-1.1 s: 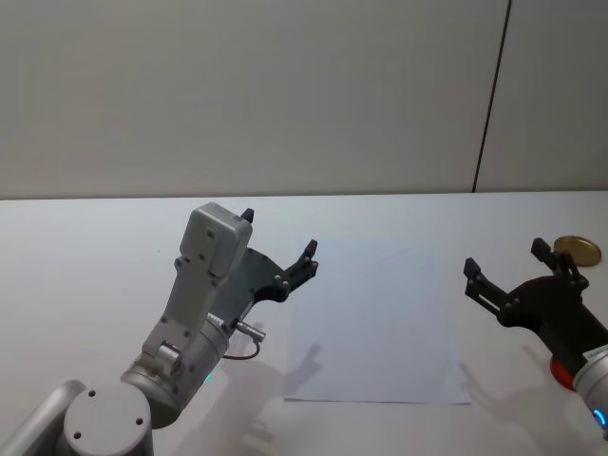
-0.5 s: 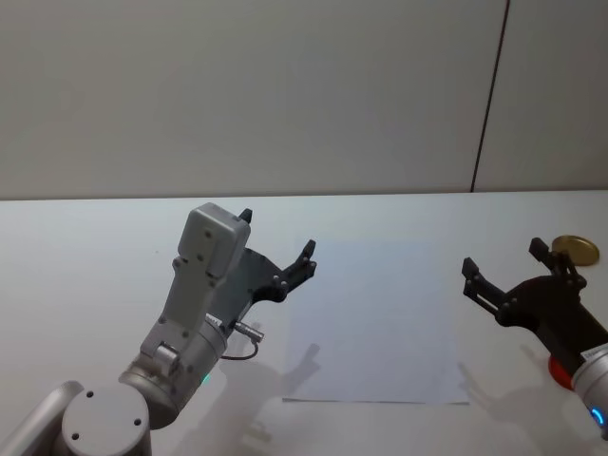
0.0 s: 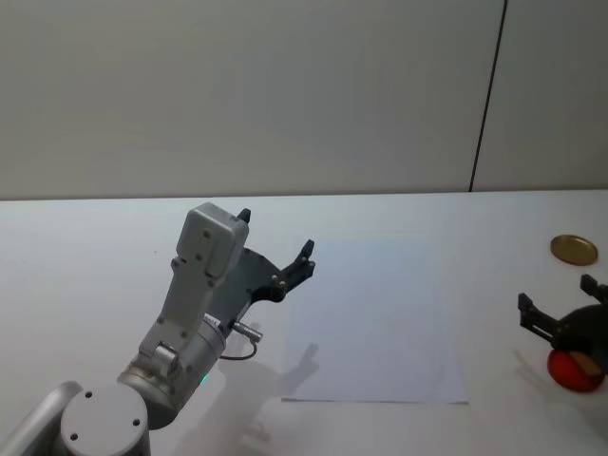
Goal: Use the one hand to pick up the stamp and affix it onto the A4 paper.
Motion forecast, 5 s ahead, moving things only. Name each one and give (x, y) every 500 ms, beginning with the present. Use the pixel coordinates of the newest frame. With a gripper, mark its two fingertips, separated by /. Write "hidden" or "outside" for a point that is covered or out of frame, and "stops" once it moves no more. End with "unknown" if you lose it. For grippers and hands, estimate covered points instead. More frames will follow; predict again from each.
wooden block stamp: (589, 353) (589, 353) (589, 353) (589, 353) (592, 352) (543, 332) (494, 311) (448, 310) (426, 329) (420, 338) (421, 333)
robot's right gripper: (521, 300)/(580, 280) (537, 326)/(595, 308) (548, 346)/(606, 327) (560, 348)/(599, 336) (575, 344)/(588, 339) (560, 319)/(573, 314) (486, 294)/(498, 287) (430, 301)/(441, 294) (409, 324)/(419, 317) (401, 336)/(411, 328) (400, 337)/(410, 330)

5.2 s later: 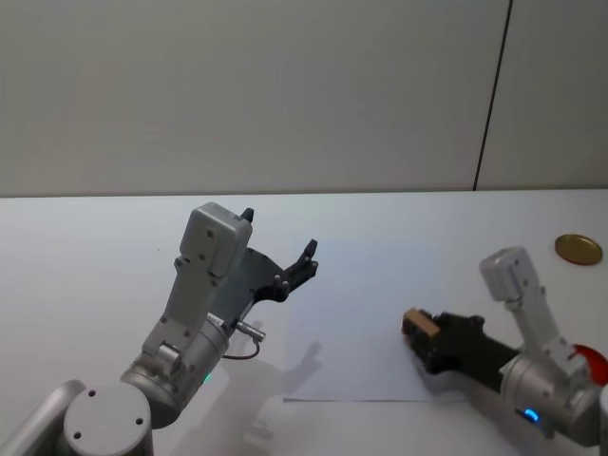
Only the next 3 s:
wooden block stamp: (421, 332) (468, 325) (514, 318) (554, 323) (578, 345) (589, 357) (591, 361)
robot's right gripper: (402, 329)/(412, 322) (446, 281)/(457, 274) (501, 287)/(512, 281) (537, 315)/(549, 309) (563, 338)/(575, 332) (575, 351)/(594, 343) (566, 348)/outside

